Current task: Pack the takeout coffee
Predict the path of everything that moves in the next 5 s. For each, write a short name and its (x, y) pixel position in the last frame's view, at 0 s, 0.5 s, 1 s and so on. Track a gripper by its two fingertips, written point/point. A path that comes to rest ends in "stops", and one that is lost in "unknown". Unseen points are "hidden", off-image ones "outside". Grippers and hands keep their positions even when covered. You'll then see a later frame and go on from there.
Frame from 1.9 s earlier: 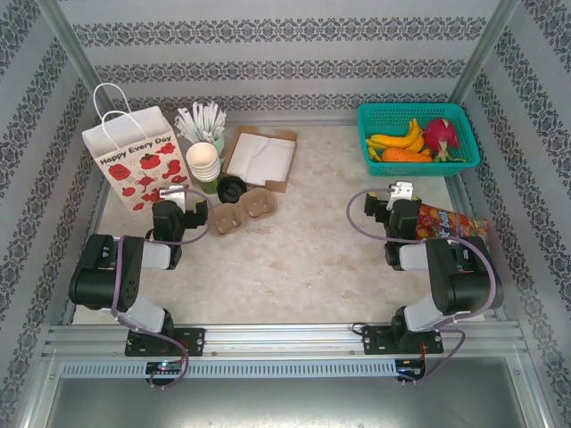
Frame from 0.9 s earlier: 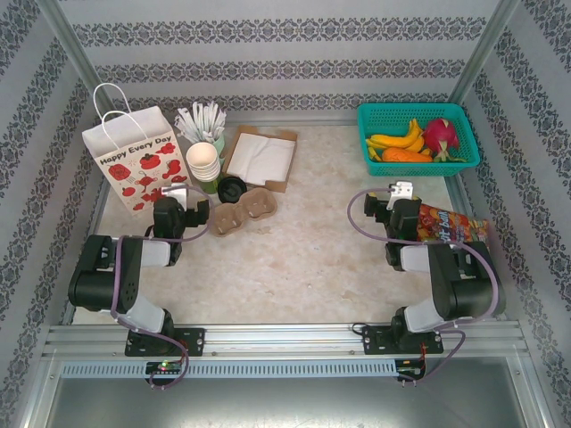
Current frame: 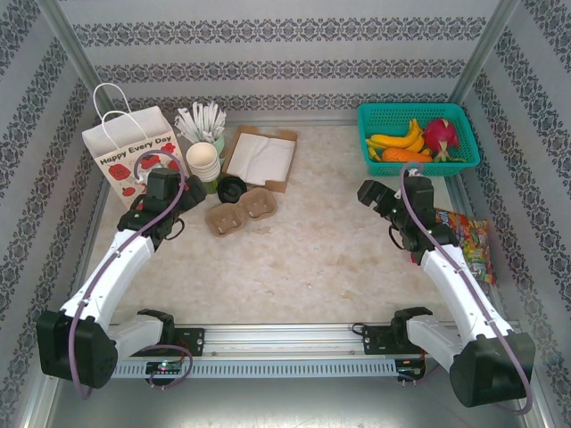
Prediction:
brown pulp cup carrier: (242, 211) (242, 211) (242, 211) (242, 211) (242, 211) (245, 211) (261, 211) (271, 212) (282, 213) stops
robot's left gripper: (167, 203)/(196, 186) (193, 237)/(215, 224) (184, 190)/(206, 179) (180, 165)/(195, 158) (184, 166)/(193, 163) (185, 164)/(190, 162) (188, 163)/(188, 163) (192, 165)/(193, 165) (190, 169)/(193, 168) stops
robot's right gripper: (365, 188)/(391, 203) (356, 188)/(380, 204) (342, 184)/(368, 196) (329, 184)/(357, 193) (272, 196)/(295, 194) (268, 201)/(282, 199) (293, 206)/(302, 204) (315, 204)/(333, 203) (300, 188)/(322, 187) stops

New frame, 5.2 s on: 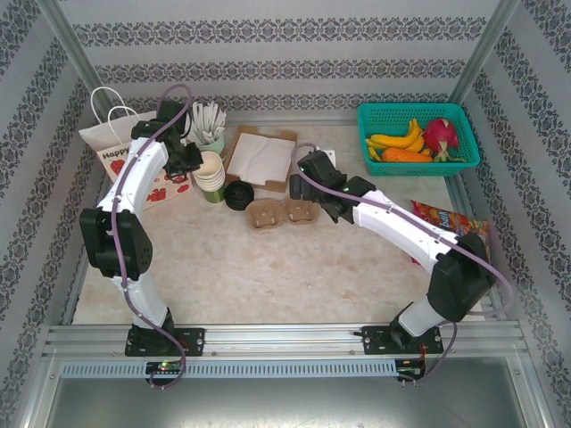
green paper cup: (209, 170) (210, 172) (212, 175) (213, 180) (214, 184) (215, 185) (216, 184) (215, 177) (213, 174) (211, 176) (217, 160)
stack of paper cups: (210, 179) (211, 180) (212, 184) (214, 188) (215, 193) (217, 194) (218, 193) (217, 184) (216, 183) (214, 190) (214, 191)
black cup lid: (239, 193) (240, 194) (241, 194) (242, 194) (243, 193) (244, 193) (246, 193) (250, 193) stops
stack of black lids: (239, 196) (240, 197) (241, 197) (242, 196) (243, 196) (244, 196) (246, 196) stops
robot's left gripper: (190, 170)/(193, 169) (192, 169)/(193, 169) (190, 170)/(191, 170) (195, 175)/(195, 175) (197, 182)/(198, 181) (199, 183)/(200, 183) (200, 183)/(201, 183) (197, 176)/(197, 175) (196, 172)/(196, 172) (181, 174)/(198, 165) (156, 173)/(185, 158)
robot's right gripper: (299, 183)/(330, 183) (300, 177)/(332, 178) (295, 178)/(326, 178) (237, 168)/(256, 169) (222, 170)/(235, 170) (225, 173)/(232, 173) (229, 175)/(232, 175) (227, 167)/(228, 167) (225, 161)/(226, 161) (226, 166)/(226, 166) (234, 149)/(235, 149)

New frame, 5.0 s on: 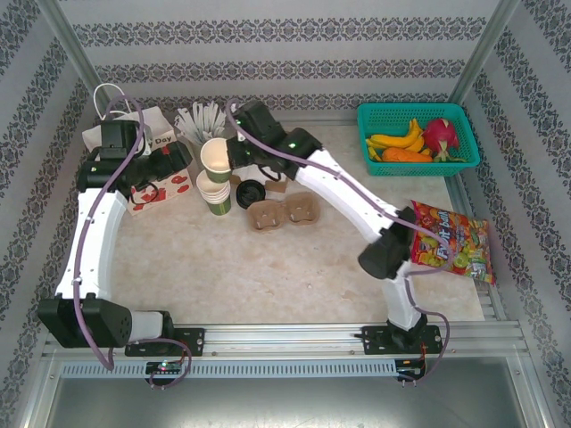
green paper cup: (217, 160) (271, 199) (301, 239) (288, 244) (281, 247) stops
black cup lid: (251, 193) (251, 193) (251, 193) (251, 193) (251, 193) (251, 193) (251, 193) (251, 193) (252, 193) (255, 176) (258, 164)
robot's left gripper: (156, 173)/(185, 158) (204, 202)/(234, 192) (234, 215)/(261, 211) (227, 202)/(254, 198) (221, 197)/(248, 193) (232, 193)/(249, 192) (234, 194)/(243, 195) (235, 196)/(241, 196) (237, 194)/(239, 194) (237, 177)/(238, 177) (243, 167)/(244, 167)
robot's right gripper: (234, 150)/(234, 150) (299, 194)/(299, 194) (319, 231)/(320, 231) (299, 236)/(302, 235) (284, 237)/(302, 234) (300, 219)/(332, 218) (310, 219)/(342, 220) (314, 217)/(346, 220) (316, 215)/(347, 219) (295, 205)/(323, 208) (268, 180)/(286, 182)

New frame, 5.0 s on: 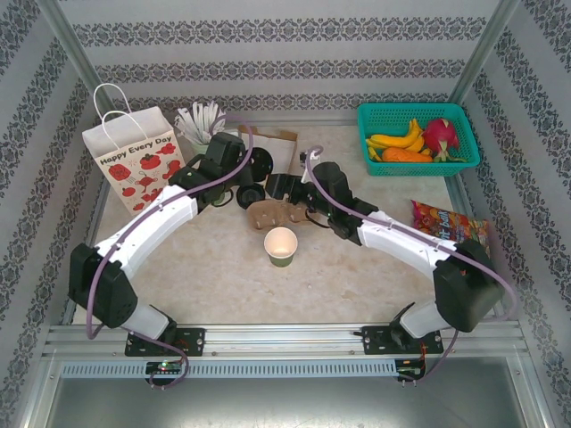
black cup lid: (258, 164) (263, 160) (264, 160) (275, 161) (268, 171) (254, 184) (251, 191) (250, 191) (249, 192) (248, 191) (238, 183)
robot's left gripper: (243, 167)/(244, 167) (250, 163)/(251, 163) (248, 164)/(255, 163) (217, 157)/(249, 158) (200, 147)/(229, 145) (211, 170)/(237, 173) (219, 179)/(237, 182) (229, 189)/(239, 191) (235, 193)/(239, 194) (235, 193)/(236, 193) (224, 182)/(225, 182)
robot's right gripper: (268, 179)/(286, 181) (260, 168)/(269, 169) (264, 166)/(268, 165) (280, 165)/(285, 161) (275, 170)/(277, 163) (259, 181)/(256, 177) (254, 189)/(250, 187) (252, 190)/(248, 188) (249, 191)/(246, 190) (251, 193)/(246, 189) (271, 213)/(272, 181)

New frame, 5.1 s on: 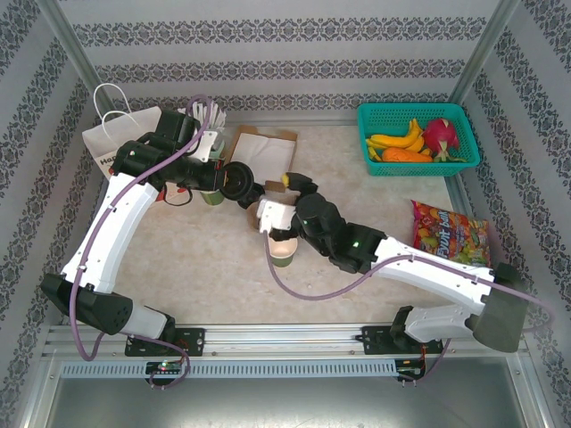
black cup lid: (236, 181) (244, 203) (258, 223) (270, 233) (277, 239) (280, 241) stops
robot's left gripper: (223, 180)/(223, 180) (228, 203)/(229, 203) (247, 227)/(247, 227) (261, 238)/(261, 238) (264, 238)/(265, 238) (267, 241)/(268, 240) (268, 239)/(268, 239) (266, 237)/(266, 237) stops
robot's right gripper: (271, 215)/(283, 180) (298, 191)/(332, 191) (311, 211)/(339, 219) (300, 222)/(324, 232) (283, 228)/(304, 237) (278, 233)/(299, 242) stops

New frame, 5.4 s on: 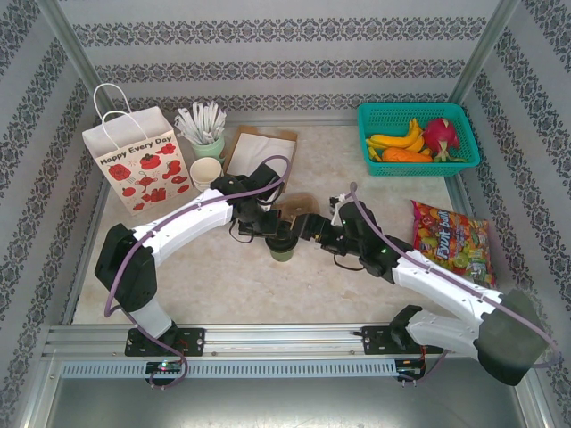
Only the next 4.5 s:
robot's right gripper: (293, 225)/(312, 235) (300, 235)/(310, 241) (298, 237)/(303, 241) (300, 239)/(306, 242) (301, 235)/(309, 240) (309, 231)/(319, 238) (296, 229)/(306, 236) (294, 235)/(301, 240) (290, 233)/(298, 236) (296, 230)/(317, 237)

